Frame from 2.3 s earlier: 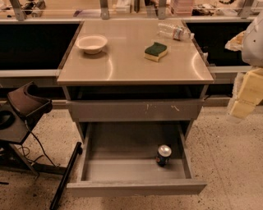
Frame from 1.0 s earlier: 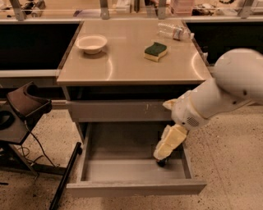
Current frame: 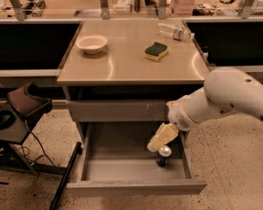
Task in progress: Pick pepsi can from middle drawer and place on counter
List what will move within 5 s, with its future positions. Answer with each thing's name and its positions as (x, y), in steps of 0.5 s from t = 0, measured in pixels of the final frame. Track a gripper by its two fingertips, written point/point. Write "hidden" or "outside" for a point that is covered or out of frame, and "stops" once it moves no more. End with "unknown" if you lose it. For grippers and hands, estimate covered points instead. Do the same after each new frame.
blue pepsi can: (164, 156) (164, 156) (164, 156) (164, 156) (164, 156) (164, 156) (164, 156) (162, 157) (161, 157) (161, 158) (157, 160)
robot gripper: (150, 149)/(167, 104) (154, 147)/(181, 106) (155, 144)/(187, 105) (143, 153)/(171, 115) (133, 163)/(158, 129) (133, 161)/(159, 132) (142, 157)/(167, 134) (140, 160)/(165, 137) (137, 162)/(164, 141) (139, 162)/(163, 142) (145, 159)/(159, 148)

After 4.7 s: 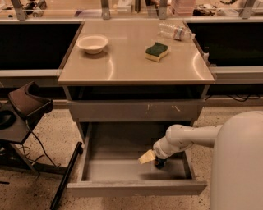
blue pepsi can: (161, 158) (156, 161) (155, 162) (156, 158) (163, 142) (168, 124) (172, 107) (181, 79) (190, 50) (188, 46) (184, 34)
robot gripper: (140, 162)/(163, 143) (144, 159)/(159, 148) (144, 158)/(158, 148) (144, 155)/(160, 145) (150, 139)/(167, 129) (153, 120)/(172, 110) (156, 103)/(177, 93) (162, 74)/(186, 63) (168, 44)/(196, 33) (166, 41)/(194, 30) (164, 29)/(190, 19)

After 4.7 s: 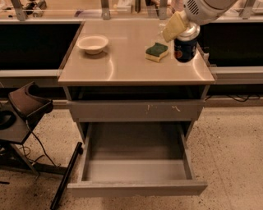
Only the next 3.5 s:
blue pepsi can: (186, 43) (183, 30) (181, 29) (180, 35) (177, 46) (177, 47) (178, 47) (180, 47)
robot gripper: (165, 37)/(192, 26) (164, 24)/(189, 15) (165, 22)/(188, 15) (165, 29)/(188, 22) (163, 39)/(186, 33) (162, 40)/(186, 34) (164, 41)/(189, 34) (166, 41)/(191, 34)

